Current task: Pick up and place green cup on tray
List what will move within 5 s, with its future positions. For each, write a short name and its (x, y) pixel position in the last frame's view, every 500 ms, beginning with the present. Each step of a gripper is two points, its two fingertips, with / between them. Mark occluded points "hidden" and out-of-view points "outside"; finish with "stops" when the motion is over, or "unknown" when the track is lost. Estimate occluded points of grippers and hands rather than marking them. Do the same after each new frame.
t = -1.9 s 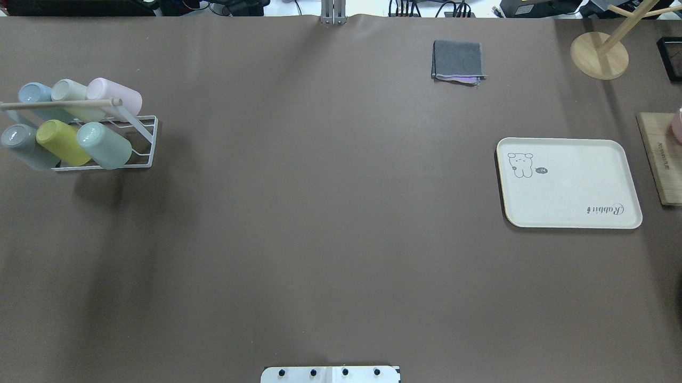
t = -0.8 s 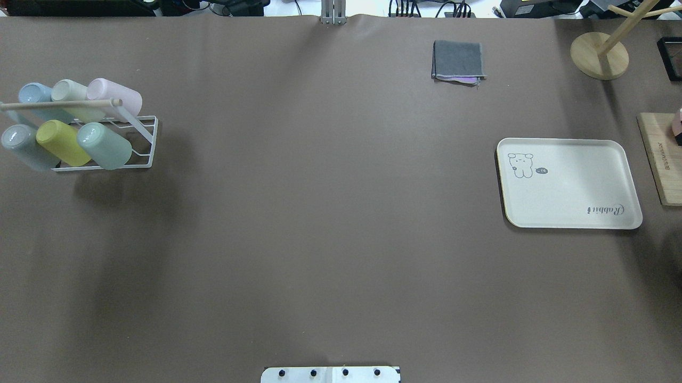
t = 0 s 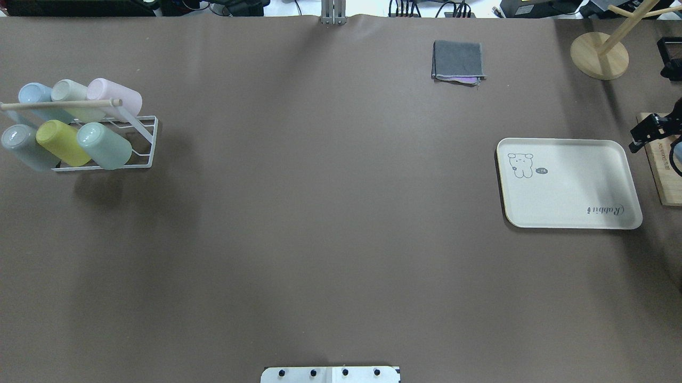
white rabbit tray: (569, 183) (569, 183) (569, 183) (569, 183) (569, 183) (569, 183) (569, 183) (571, 183) (573, 182) (573, 176) (573, 170)
robot's left gripper: outside (16, 104)/(65, 136) (119, 153)/(141, 203) (143, 145)/(130, 191) (125, 146)/(93, 175) (118, 150)/(77, 168) (123, 160)/(79, 173) (124, 162)/(81, 175) (118, 154)/(74, 166) (130, 151)/(86, 162) (126, 143)/(82, 155)
robot's right gripper: (632, 156)/(670, 155) (628, 162)/(667, 163) (616, 171)/(654, 171) (606, 178)/(640, 178) (614, 184)/(637, 184) (620, 190)/(641, 190) (625, 193)/(642, 193) (627, 194)/(640, 194) (633, 193)/(635, 194) (634, 192)/(636, 192) (639, 182)/(641, 182)

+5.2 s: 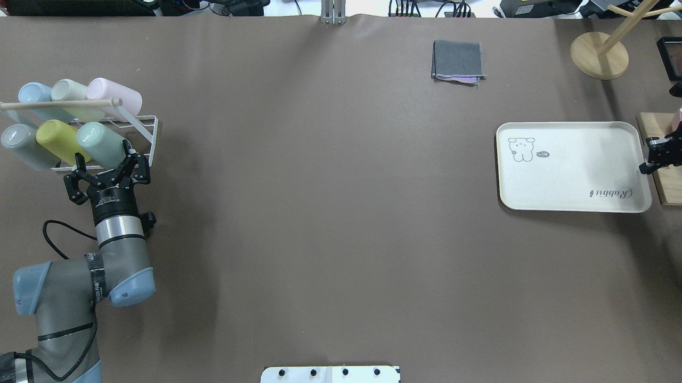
green cup: (104, 146) (105, 144) (106, 142) (106, 138) (102, 130) (92, 119) (68, 103) (79, 90) (127, 87) (182, 115) (238, 153)
white rabbit tray: (573, 167) (564, 156) (554, 145) (531, 137) (469, 137) (408, 146) (351, 172) (310, 198) (292, 224) (288, 230) (288, 230)
robot's left gripper: (124, 142)/(81, 154) (124, 139)/(81, 151) (123, 134)/(83, 145) (124, 128)/(92, 137) (126, 118)/(94, 127) (113, 114)/(78, 121) (94, 97)/(57, 103) (100, 74)/(69, 82) (134, 59)/(133, 83) (196, 106)/(212, 137) (255, 153)/(270, 182)
robot's right gripper: (640, 177)/(642, 178) (641, 168)/(642, 168) (640, 165)/(641, 165) (602, 143)/(603, 143) (537, 140)/(538, 140) (478, 146)/(479, 147) (418, 175)/(420, 176) (372, 204)/(374, 204) (356, 226)/(358, 226) (354, 206)/(385, 208) (408, 176)/(441, 174)

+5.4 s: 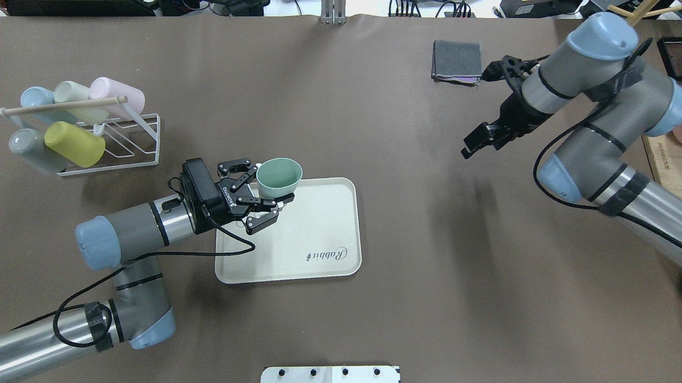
green cup: (278, 180) (288, 189) (296, 192) (301, 202) (305, 207) (307, 210) (307, 211) (301, 217) (295, 220) (296, 227) (296, 228)
robot's left gripper: (278, 169)/(292, 195) (289, 179)/(303, 203) (295, 183)/(309, 206) (301, 194)/(315, 217) (304, 199)/(318, 222) (306, 201)/(319, 224) (305, 202)/(319, 225) (299, 200)/(317, 231) (295, 199)/(314, 231) (290, 196)/(308, 230) (290, 160)/(312, 194)
robot's right gripper: (461, 160)/(490, 153) (547, 158)/(573, 144) (600, 175)/(629, 162) (628, 184)/(660, 171) outside outside outside outside outside outside outside

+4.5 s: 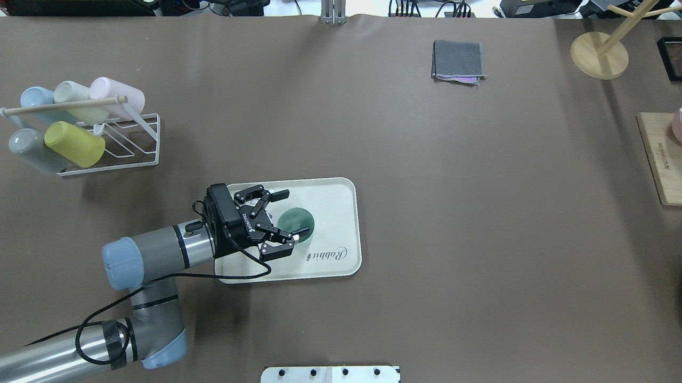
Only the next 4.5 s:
robot's left gripper: (290, 195)/(309, 229) (290, 155)/(312, 189) (268, 66)/(300, 97) (167, 17)/(205, 42) outside/(40, 3) outside outside outside outside outside

